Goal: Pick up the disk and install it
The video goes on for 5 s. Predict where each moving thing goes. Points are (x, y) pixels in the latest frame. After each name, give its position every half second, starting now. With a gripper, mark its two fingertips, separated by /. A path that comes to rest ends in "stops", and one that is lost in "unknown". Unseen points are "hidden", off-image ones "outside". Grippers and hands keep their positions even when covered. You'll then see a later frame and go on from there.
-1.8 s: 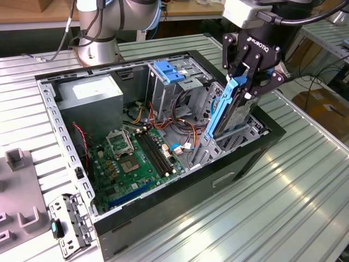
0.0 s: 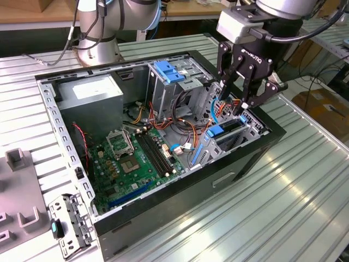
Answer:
gripper: (225, 99)/(238, 112) (225, 106)/(232, 114) (226, 114)/(227, 114) (225, 117)/(225, 117) (225, 117)/(225, 117) (225, 117)/(225, 117) (225, 117)/(225, 117) (229, 115)/(229, 115) (232, 114)/(232, 114) (233, 112)/(233, 112) (238, 109)/(238, 110)

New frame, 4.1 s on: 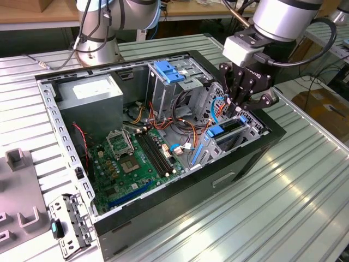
gripper: (232, 113)/(232, 114) (234, 111)/(234, 112) (238, 109)/(239, 109) (240, 107)/(240, 107) (242, 104)/(242, 105) (248, 102)/(248, 102) (255, 99)/(255, 100) stops

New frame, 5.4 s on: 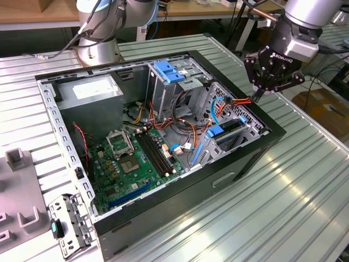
gripper: (256, 98)/(256, 98) (254, 95)/(254, 95) (251, 94)/(257, 96) (251, 95)/(256, 96) (248, 96)/(257, 97) (248, 97)/(256, 99) (250, 98)/(254, 98) (252, 96)/(255, 96) (250, 97)/(252, 97) (246, 98)/(249, 98) (246, 98)/(249, 98)

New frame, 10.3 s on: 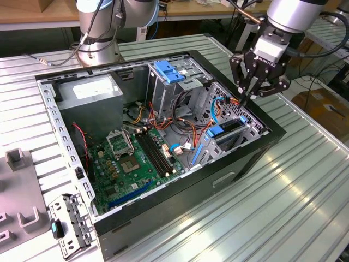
black power connector with coloured wires: (242, 103) (240, 103) (239, 104) (237, 106) (235, 107) (234, 109) (232, 111) (230, 113) stops
gripper: (242, 101)/(245, 102) (242, 101)/(244, 102) (241, 101)/(243, 103) (239, 102)/(241, 104) (238, 103)/(240, 105) (238, 104)/(240, 106) (235, 106)/(237, 108) (233, 110)/(235, 111) stops

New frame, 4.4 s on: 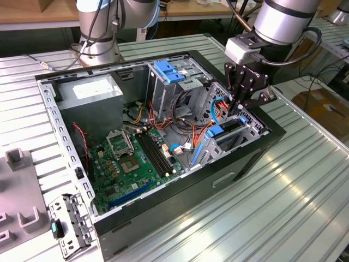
black power connector with coloured wires: (230, 113) (230, 115) (230, 116) (230, 117) (231, 118) stops
gripper: (233, 110)/(235, 112) (234, 112)/(236, 113) (234, 113)/(236, 114) (234, 113)/(236, 115) (235, 114)/(237, 116) stops

